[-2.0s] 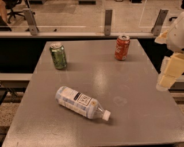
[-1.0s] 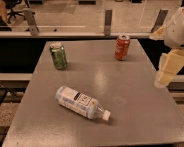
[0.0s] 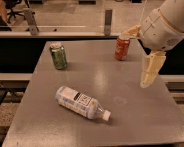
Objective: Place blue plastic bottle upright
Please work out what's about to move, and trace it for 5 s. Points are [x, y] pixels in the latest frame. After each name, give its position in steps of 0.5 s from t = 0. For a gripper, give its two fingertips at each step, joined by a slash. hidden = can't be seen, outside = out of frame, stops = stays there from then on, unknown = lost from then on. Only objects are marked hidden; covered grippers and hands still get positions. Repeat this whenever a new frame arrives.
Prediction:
robot gripper with yellow fingers: [119, 36]/[143, 87] [100, 45]/[131, 94] [83, 53]/[122, 98] [71, 59]/[118, 99] [64, 69]/[116, 100] [58, 79]/[113, 98] [54, 86]/[108, 94] [53, 92]/[106, 91] [52, 95]/[104, 87] [51, 101]/[102, 85] [53, 112]/[99, 85]

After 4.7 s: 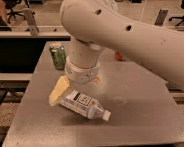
clear plastic bottle with blue label: [80, 103] [80, 103] [80, 104] [80, 105] [80, 106] [78, 107] [77, 106] [74, 100] [68, 98] [65, 96] [70, 96]
robot gripper with yellow fingers: [51, 105]/[101, 85] [53, 115]/[98, 85] [59, 118]/[96, 88] [67, 117]/[92, 93] [75, 117]/[89, 97] [73, 116]/[88, 99] [71, 115]/[87, 99] [66, 106]/[85, 98] [59, 101]/[80, 98] [54, 97]/[77, 97] [61, 95]/[81, 99]

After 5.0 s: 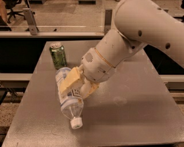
clear plastic bottle with blue label: [70, 96] [75, 92] [81, 88] [87, 84] [92, 80] [97, 73] [102, 65] [98, 63] [93, 59] [91, 58] [91, 57]
robot gripper with yellow fingers: [61, 95]/[81, 99] [69, 87]/[86, 97] [77, 80]/[92, 95] [84, 74]/[99, 92] [89, 68]/[104, 88] [93, 59]/[109, 81] [97, 51]/[115, 74] [95, 49]/[110, 73] [90, 47]/[100, 72] [91, 45]/[96, 71] [94, 44]/[93, 71]

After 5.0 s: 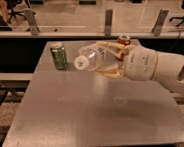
clear plastic bottle with blue label: [91, 57] [94, 55] [97, 54] [100, 53] [101, 55] [101, 59] [101, 63] [103, 65] [103, 64] [101, 60] [102, 59]
robot gripper with yellow fingers: [94, 44]/[93, 71] [99, 43]/[95, 70] [103, 42]/[96, 68] [106, 42]/[97, 67] [107, 44]/[98, 70] [107, 47]/[99, 73] [107, 50]/[99, 77] [106, 51]/[101, 80] [107, 51]/[101, 79] [109, 50]/[98, 75] [111, 52]/[98, 74]

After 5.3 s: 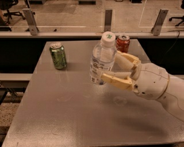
clear plastic bottle with blue label: [103, 60] [105, 65] [107, 69] [109, 73] [112, 78] [118, 82] [123, 87] [129, 93] [136, 98] [140, 101] [143, 103]
robot gripper with yellow fingers: [112, 53]/[98, 73] [115, 59]/[100, 76] [116, 63]/[102, 79] [117, 66]/[105, 82] [120, 70]/[108, 86] [127, 74]/[113, 92] [133, 80]/[116, 98] [141, 85]/[122, 105] [147, 90]/[129, 110] [153, 95]/[134, 113] [156, 97]/[135, 113]

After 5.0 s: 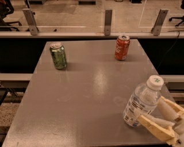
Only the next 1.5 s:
clear plastic bottle with blue label: [143, 103] [142, 104] [142, 106] [143, 110]
robot gripper with yellow fingers: [156, 97]/[135, 113] [156, 98]/[135, 114] [156, 100]/[135, 116] [164, 94]/[132, 136]

